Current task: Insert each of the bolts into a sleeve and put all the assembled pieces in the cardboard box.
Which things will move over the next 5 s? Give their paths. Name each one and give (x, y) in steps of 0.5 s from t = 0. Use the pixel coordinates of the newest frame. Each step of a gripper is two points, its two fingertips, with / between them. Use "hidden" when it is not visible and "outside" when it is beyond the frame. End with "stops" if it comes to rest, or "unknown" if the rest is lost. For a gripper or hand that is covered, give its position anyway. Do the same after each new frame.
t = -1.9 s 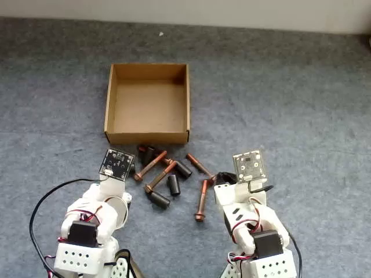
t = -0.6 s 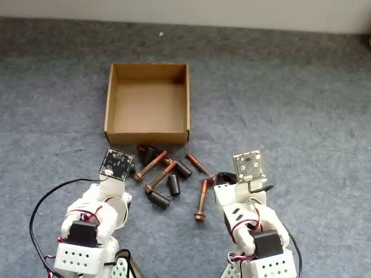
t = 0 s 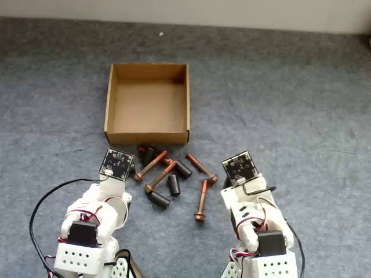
black sleeve: (183, 169) (183, 169) hidden hidden hidden hidden hidden hidden hidden (283, 166) (286, 166)
left gripper: (116, 181)/(122, 182) (116, 181)/(122, 182) (116, 181)/(122, 182) (116, 181)/(122, 182) (116, 181)/(122, 182) (116, 181)/(122, 182) (117, 181)/(123, 182) (118, 181)/(124, 182) (122, 170)/(128, 173) (128, 153)/(133, 157) (161, 148)/(165, 161)
right gripper: (226, 181)/(231, 178) (210, 169)/(218, 164) (191, 167)/(203, 158) (177, 174)/(191, 162) (177, 174)/(187, 164) (179, 170)/(188, 162) (186, 162)/(195, 155) (201, 158)/(211, 153) (243, 164)/(254, 163) (271, 165)/(283, 168) (279, 165)/(291, 169)

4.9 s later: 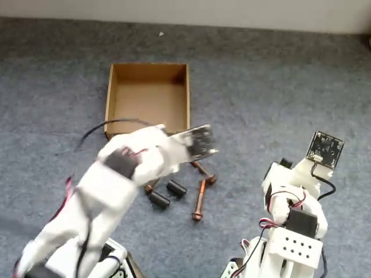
black sleeve: (285, 166) (291, 166) (293, 166) (293, 167) (292, 168) (291, 169) (291, 169) (279, 165) (244, 161) (201, 156) (176, 163)
copper bolt: (201, 169) (201, 169) (196, 173) (193, 176) hidden hidden hidden hidden (180, 145) (157, 130) (146, 126)
copper bolt: (199, 201) (199, 201) (195, 204) (191, 206) (194, 205) (198, 204) (199, 203) (199, 203) (199, 203) (199, 203) hidden
left gripper: (155, 146)/(161, 159) (181, 155)/(183, 172) (193, 165)/(190, 183) (189, 167)/(186, 185) (189, 169)/(186, 185) (194, 175)/(192, 186) (194, 169)/(193, 177) (189, 153)/(193, 160) (181, 140)/(189, 146) (150, 122)/(163, 123) (133, 117)/(147, 115)
right gripper: (278, 165)/(290, 169) (284, 164)/(296, 169) (286, 163)/(299, 169) (286, 164)/(298, 170) (285, 165)/(297, 171) (284, 166)/(296, 171) (284, 166)/(296, 171) (272, 162)/(284, 168) (237, 159)/(250, 162) (193, 155)/(207, 155) (168, 164)/(181, 157)

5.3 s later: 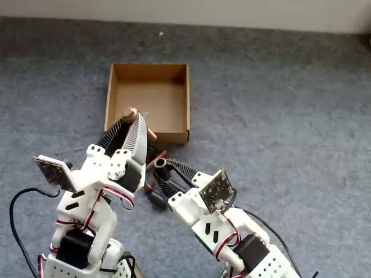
black sleeve: (163, 169) (163, 169) (164, 167) (164, 167) (181, 154) (193, 147) (195, 149) (187, 137) (174, 117) (172, 114) (172, 114)
copper bolt: (141, 126) (152, 144) (153, 146) (158, 154) (179, 152) (193, 150) (195, 151) (187, 139) (174, 117) (171, 113) (171, 113)
left gripper: (126, 117)/(140, 114) (138, 132)/(153, 129) (139, 134)/(154, 132) (145, 142)/(169, 145) (137, 139)/(173, 148) (102, 143)/(141, 145) (80, 161)/(119, 159) (78, 170)/(118, 169) stops
right gripper: (155, 171)/(168, 160) (155, 171)/(168, 160) (155, 170)/(168, 158) (156, 169)/(168, 157) (173, 155)/(187, 149) (185, 146)/(200, 145) (187, 147)/(202, 147) (180, 132)/(196, 132) (167, 108)/(186, 107) (165, 131)/(184, 125) (166, 167)/(185, 155)

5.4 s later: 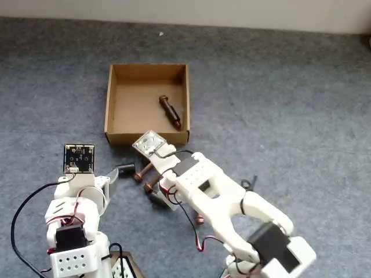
black sleeve: hidden hidden hidden (231, 155) (274, 143) (290, 142) (292, 143) (292, 143) (295, 144) (307, 148) (310, 149)
copper bolt: (198, 203) (198, 203) (198, 203) (198, 203) (198, 203) (198, 203) (198, 203) (193, 205) (184, 209) stops
left gripper: (78, 170)/(118, 169) (79, 168)/(118, 167) (79, 166)/(118, 166) (79, 164)/(118, 165) (124, 162)/(158, 184) (167, 171)/(200, 192) (182, 182)/(209, 200) (176, 186)/(191, 199) (164, 187)/(171, 202) (166, 186)/(171, 209) (177, 200)/(175, 223)
right gripper: (167, 195)/(185, 178) (186, 181)/(203, 171) (206, 167)/(220, 163) (225, 152)/(238, 156) (268, 138)/(279, 144) (284, 137)/(294, 145) (286, 137)/(296, 146) (286, 137)/(296, 146) (290, 138)/(299, 147) (303, 141)/(311, 152) (305, 142)/(314, 153)

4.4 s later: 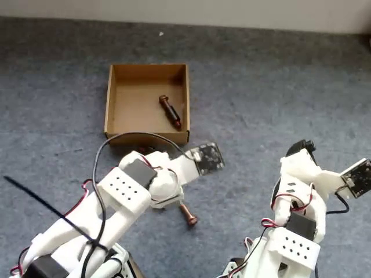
black sleeve: (307, 148) (309, 149) (310, 149) (310, 149) (310, 149) (262, 157) (214, 164) (177, 165) (163, 158) (159, 159) (158, 160)
copper bolt: (184, 209) (184, 209) hidden hidden hidden hidden hidden (155, 142) (152, 140) (148, 135) (151, 138)
left gripper: (163, 183)/(170, 206) (175, 197)/(174, 220) (182, 197)/(180, 217) (186, 188)/(186, 202) (190, 178)/(192, 186) (174, 160)/(181, 165) (158, 141)/(170, 144) (148, 131)/(163, 132) (141, 128)/(157, 128) (136, 123)/(152, 122) (139, 125)/(155, 124)
right gripper: (302, 141)/(311, 152) (304, 142)/(313, 153) (305, 142)/(314, 153) (305, 142)/(314, 153) (305, 142)/(314, 153) (256, 153)/(267, 157) (207, 163)/(220, 162) (169, 167)/(182, 159) (155, 162)/(166, 150) (153, 163)/(164, 150) (152, 164)/(162, 150)

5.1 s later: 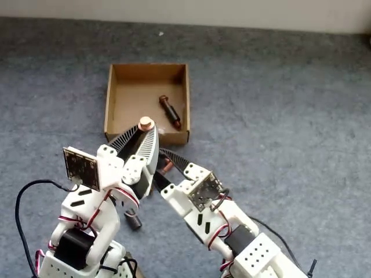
black sleeve: (158, 160) (160, 156) (171, 151) (187, 146) (200, 137) (184, 110) hidden hidden hidden hidden hidden
copper bolt: (151, 138) (155, 147) (172, 151) (188, 148) (200, 139) (184, 113) (174, 114) hidden hidden hidden hidden
left gripper: (139, 125)/(155, 125) (143, 136)/(177, 143) (132, 136)/(165, 148) (90, 149)/(128, 149) (62, 167)/(98, 165) (58, 172)/(94, 170) stops
right gripper: (152, 164)/(162, 150) (154, 162)/(166, 149) (165, 156)/(177, 142) (180, 146)/(194, 140) (192, 137)/(206, 134) (176, 111)/(191, 108) (169, 107)/(186, 104) (174, 114)/(194, 112) (156, 148)/(175, 145) (145, 156)/(163, 151) (142, 156)/(158, 152)

